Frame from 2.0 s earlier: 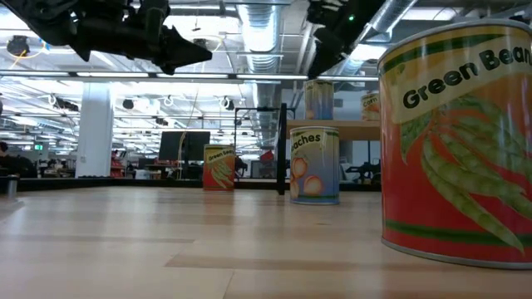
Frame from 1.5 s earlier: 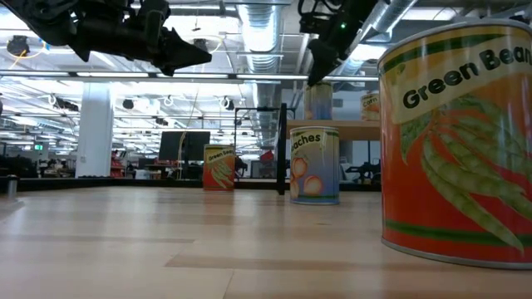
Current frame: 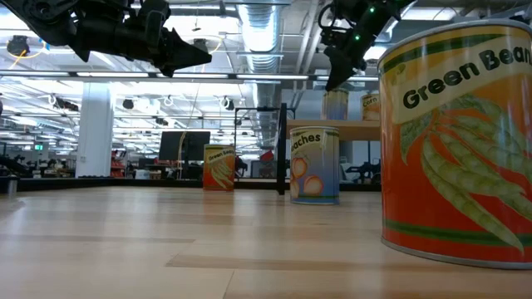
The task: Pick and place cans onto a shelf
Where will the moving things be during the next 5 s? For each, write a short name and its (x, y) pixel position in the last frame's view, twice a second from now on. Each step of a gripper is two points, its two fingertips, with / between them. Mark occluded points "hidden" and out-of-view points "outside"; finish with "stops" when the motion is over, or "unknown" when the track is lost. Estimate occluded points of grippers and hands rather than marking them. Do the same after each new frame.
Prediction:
red green beans can: (219, 168) (219, 168) (219, 168) (219, 168) (219, 168) (219, 168) (219, 168) (230, 158) (259, 134) (287, 111) (303, 98)
robot's left gripper: (211, 59)/(211, 59) (211, 59)/(211, 59) (211, 59)/(211, 59) (210, 63)/(210, 63) (208, 80)/(208, 80) (219, 127)/(219, 129) (224, 148)/(224, 152) (228, 124)/(228, 124) (254, 41)/(254, 41) (290, 54)/(290, 54) (304, 81)/(304, 81)
robot's right gripper: (326, 90)/(326, 90) (329, 94)/(329, 94) (325, 87)/(329, 86) (332, 67)/(332, 67) (330, 63)/(330, 63) (330, 53)/(330, 53) (331, 54)/(331, 54) (342, 64)/(342, 64) (348, 89)/(347, 89) stops

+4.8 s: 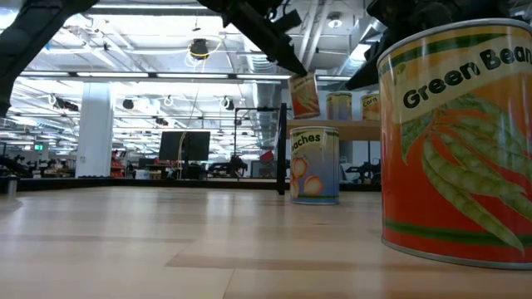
robot's left gripper: (304, 74)/(304, 74) (301, 85)/(301, 85) (302, 84)/(302, 84) (303, 91)/(303, 91) (305, 87)/(305, 87) (305, 86)/(305, 86) (305, 87)/(305, 87) (298, 66)/(299, 66) (278, 66)/(278, 66) (225, 60)/(225, 60) (211, 69)/(211, 69)
robot's right gripper: (348, 85)/(348, 85) (348, 85)/(348, 85) (348, 85)/(348, 85) (349, 84)/(348, 84) (350, 83)/(350, 83) (350, 83)/(350, 83) (350, 83)/(350, 83) (350, 83)/(350, 83) (356, 91)/(355, 91) (342, 71)/(341, 72) (327, 98)/(322, 101)

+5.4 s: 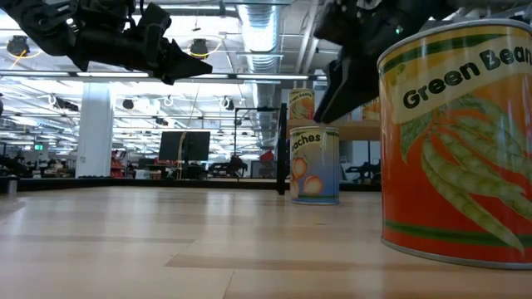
blue and yellow peaches can: (315, 165) (323, 142) (332, 114) (346, 78) (352, 100) (347, 102) stops
robot's left gripper: (211, 70)/(211, 70) (211, 70)/(211, 70) (211, 71)/(211, 71) (211, 72)/(211, 72) (211, 72)/(211, 72) (211, 72)/(211, 72) (210, 74)/(210, 74) (209, 79)/(209, 79) (203, 74)/(203, 74) (80, 80)/(73, 76) outside
robot's right gripper: (324, 123)/(316, 121) (321, 141)/(319, 140) (326, 63)/(326, 63) (344, 57)/(344, 57) (344, 80)/(344, 80) (340, 83)/(340, 83) (330, 68)/(331, 68) (334, 53)/(334, 53) (347, 62)/(346, 62) (351, 65)/(351, 65) (352, 66)/(351, 67)

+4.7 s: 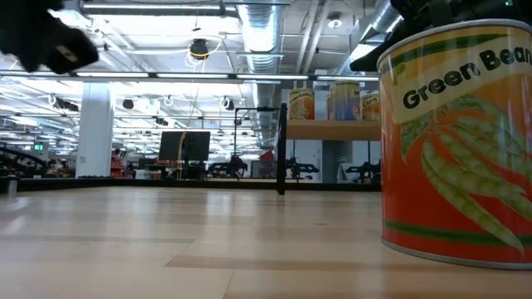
blue tomatoes can: hidden hidden hidden hidden (195, 159) (237, 161) (278, 164) (287, 166) stops
robot's left gripper: (33, 69)/(13, 56) outside outside outside (163, 110)/(163, 110) (233, 125)/(233, 125) (283, 129)/(283, 129) (269, 119)/(269, 115) (239, 60)/(239, 60) (222, 72)/(222, 72) (222, 73)/(222, 72)
robot's right gripper: (351, 65)/(351, 66) (352, 67)/(352, 68) (352, 68)/(352, 68) (352, 68)/(352, 68) (352, 67)/(352, 68) (352, 67)/(352, 68) (353, 69)/(352, 69) (353, 69)/(352, 70) (382, 57)/(382, 57) outside outside

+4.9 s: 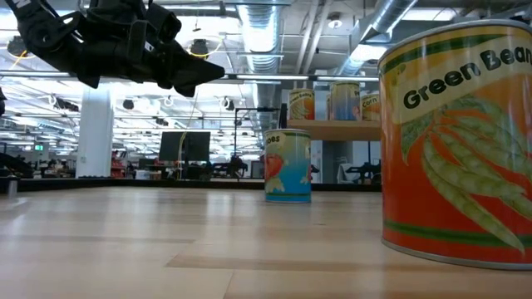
orange and yellow can: hidden hidden hidden hidden hidden (390, 91) (384, 101) stops
robot's left gripper: (222, 73)/(222, 72) (222, 73)/(222, 73) (222, 73)/(222, 73) (222, 73)/(222, 73) (223, 74)/(222, 73) (224, 77)/(224, 76) (223, 82)/(223, 81) (223, 82)/(223, 81) (223, 83)/(223, 83) (222, 87)/(221, 86) (221, 92)/(221, 92)
robot's right gripper: outside outside outside outside (459, 23)/(459, 24) (394, 57)/(394, 57) (387, 82)/(387, 82) (383, 83)/(383, 83) (381, 66)/(381, 65) (341, 51)/(340, 51) (295, 97)/(295, 99)

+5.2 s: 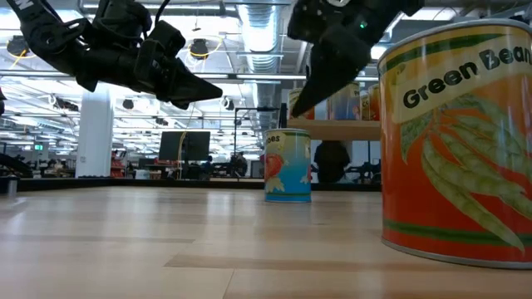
blue tomatoes can: (288, 166) (298, 164) (307, 163) hidden hidden hidden hidden hidden hidden hidden hidden
robot's right gripper: (294, 114)/(293, 115) (295, 139)/(294, 138) (310, 107)/(310, 107) (400, 51)/(399, 51) (441, 61)/(441, 61) (419, 79)/(420, 79) (419, 90)/(419, 90) (414, 85)/(415, 85) (410, 92)/(411, 92) (412, 89)/(416, 88) (396, 60)/(398, 60)

